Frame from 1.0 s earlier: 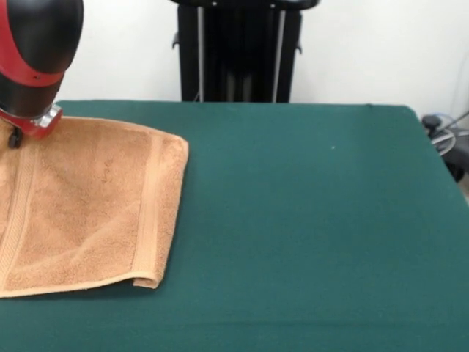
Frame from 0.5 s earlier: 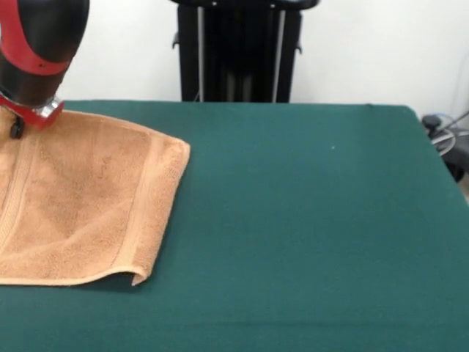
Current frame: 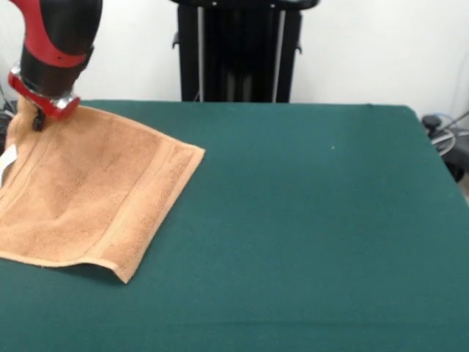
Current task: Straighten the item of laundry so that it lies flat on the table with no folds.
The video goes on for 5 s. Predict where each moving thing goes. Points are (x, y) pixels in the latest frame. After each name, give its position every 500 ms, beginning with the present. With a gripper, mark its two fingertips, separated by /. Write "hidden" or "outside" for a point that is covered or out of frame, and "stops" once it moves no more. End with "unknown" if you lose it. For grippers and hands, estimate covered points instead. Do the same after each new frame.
orange towel: (83, 189) (99, 181) (114, 175) (122, 170) (122, 171) (122, 172) (122, 172) (122, 170) (123, 166) (132, 149) (133, 148)
gripper: (36, 130)/(36, 130) (81, 122)/(81, 122) (116, 117)/(116, 117) (136, 105)/(136, 105) (120, 121)/(120, 121) (132, 131)/(132, 131) (134, 131)/(134, 131) (132, 128)/(132, 128) (138, 108)/(138, 108) (151, 97)/(144, 88) (159, 98)/(148, 85)

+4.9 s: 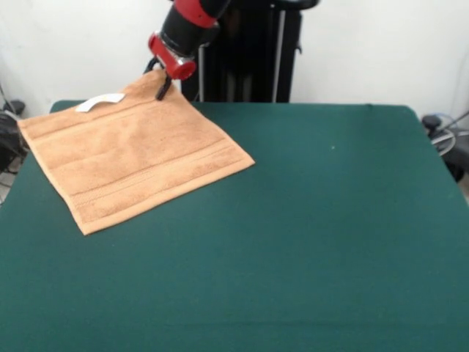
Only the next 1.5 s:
gripper: (158, 98)/(147, 85) (159, 98)/(148, 86) (164, 89)/(153, 76) (175, 79)/(164, 66)

